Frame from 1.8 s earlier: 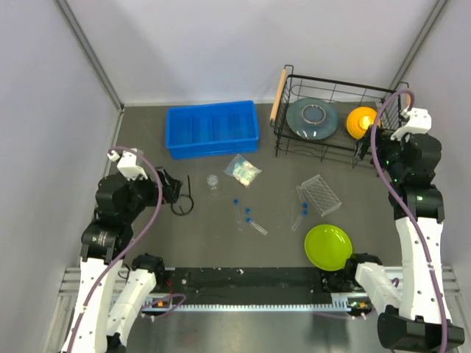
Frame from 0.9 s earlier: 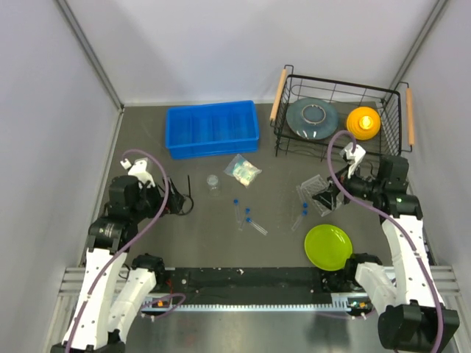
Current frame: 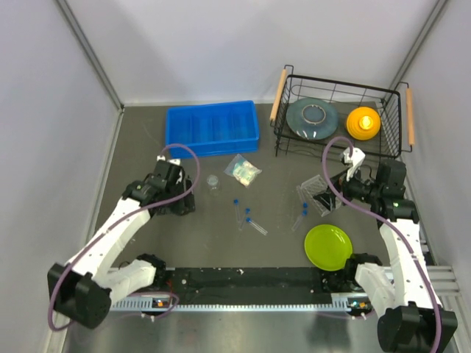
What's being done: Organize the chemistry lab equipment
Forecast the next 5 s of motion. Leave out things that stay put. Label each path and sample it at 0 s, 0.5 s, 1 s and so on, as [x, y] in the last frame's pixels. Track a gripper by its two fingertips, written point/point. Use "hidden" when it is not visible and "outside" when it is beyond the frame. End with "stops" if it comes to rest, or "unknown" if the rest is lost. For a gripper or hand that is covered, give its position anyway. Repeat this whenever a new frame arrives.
black metal ring stand: [183, 201] [183, 201] [183, 201] [181, 189] [180, 178] [180, 142] [180, 129] [180, 118] [180, 119] [179, 123] [178, 126]
robot's left gripper: [173, 211]/[192, 209] [176, 206]/[184, 205] [178, 208]/[182, 207] [179, 208]/[179, 208] [176, 187]/[177, 187] [177, 141]/[177, 141] [181, 111]/[181, 111] [178, 117]/[178, 117] [180, 122]/[180, 122] [178, 136]/[184, 136] [166, 123]/[186, 121]

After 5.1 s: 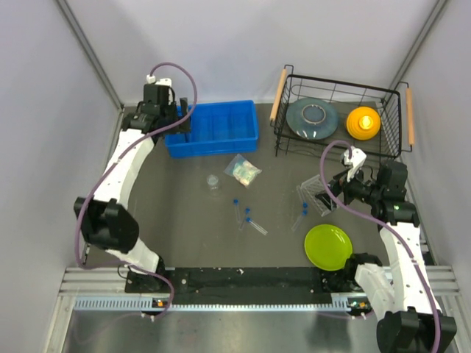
small glass bottle: [213, 184] [213, 184] [213, 184] [213, 184] [213, 184] [213, 184] [212, 178] [207, 142] [203, 123] [203, 122] [202, 127]
robot's left gripper: [162, 129]/[186, 127] [181, 166]/[202, 165] [196, 181]/[217, 181] [199, 179]/[222, 181] [203, 183]/[224, 187] [205, 186]/[221, 189] [207, 185]/[218, 187] [203, 144]/[214, 146] [193, 118]/[205, 118] [195, 121]/[206, 121] [195, 125]/[206, 126]

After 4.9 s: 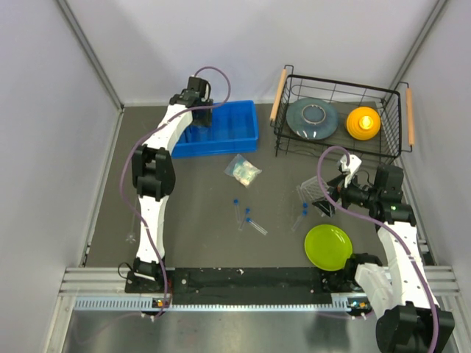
robot's left gripper: [195, 125]/[206, 126] [197, 127]/[207, 128] [196, 132]/[207, 132] [192, 132]/[207, 134] [186, 123]/[207, 124] [171, 131]/[195, 129] [177, 170]/[198, 165] [190, 190]/[207, 183] [180, 190]/[198, 181] [177, 194]/[195, 184] [186, 200]/[202, 190]
robot's right gripper: [313, 201]/[327, 183] [313, 201]/[327, 183] [313, 201]/[327, 183] [313, 201]/[327, 183] [313, 201]/[328, 183] [314, 201]/[330, 183] [301, 217]/[309, 193] [276, 218]/[278, 193] [245, 191]/[251, 170] [242, 187]/[246, 176] [244, 185]/[244, 185]

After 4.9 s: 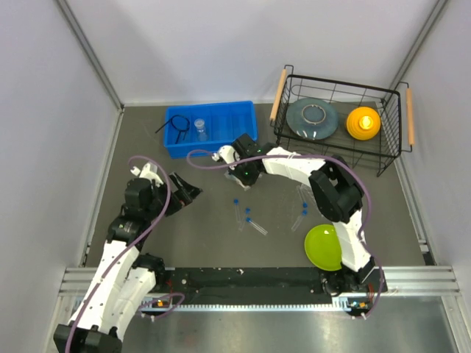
small filled plastic bag: [241, 175] [233, 176] [235, 188] [235, 191] [230, 176] [224, 153] [219, 136] [219, 121] [222, 119] [227, 129] [227, 129]
robot's left gripper: [185, 200]/[201, 190] [211, 206]/[220, 195] [232, 201]/[238, 194] [238, 189]/[238, 189] [229, 169]/[229, 169] [224, 150]/[224, 150] [218, 135]/[218, 135] [219, 114]/[219, 114] [223, 111]/[223, 111] [217, 114]/[225, 112] [193, 108]/[214, 107]
robot's right gripper: [244, 184]/[244, 184] [238, 185]/[238, 185] [242, 203]/[242, 203] [242, 204]/[242, 203] [256, 202]/[255, 186] [281, 189]/[285, 172] [293, 193]/[301, 175] [296, 193]/[304, 173] stops

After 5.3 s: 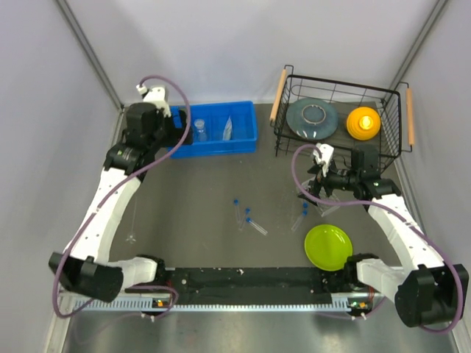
long-stemmed glass funnel: [133, 222] [133, 222] [133, 222] [133, 222] [133, 222] [134, 222] [141, 219] [155, 213] [167, 206] [182, 192] [206, 159]
robot's left gripper: [164, 131]/[191, 130] [148, 170]/[174, 164] [140, 186]/[164, 174] [129, 214]/[147, 194] [126, 226]/[136, 211] [128, 230]/[140, 215] [136, 223]/[143, 214] [155, 213]/[156, 212] [165, 209]/[166, 208] [181, 193]/[181, 193] [212, 151]/[213, 151]

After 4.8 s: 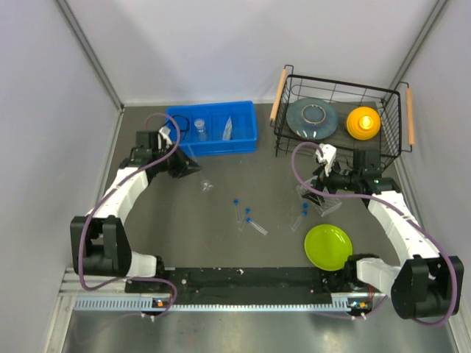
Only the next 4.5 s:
long-stemmed glass funnel: [199, 170] [221, 134] [238, 106] [239, 111] [241, 120] [238, 121] stops
robot's left gripper: [200, 168]/[200, 168] [231, 120]/[232, 120] [238, 103]/[238, 103] [240, 108]/[241, 107] [239, 119]/[242, 118] [233, 118]/[245, 117] [206, 98]/[228, 98] [188, 165]/[205, 162] [215, 204]/[232, 200] [230, 205]/[242, 204]
robot's right gripper: [302, 194]/[313, 174] [302, 194]/[313, 174] [302, 195]/[312, 174] [302, 195]/[312, 175] [302, 196]/[312, 175] [302, 196]/[312, 175] [303, 195]/[314, 173] [301, 208]/[309, 186] [299, 215]/[307, 194] [300, 218]/[307, 197]

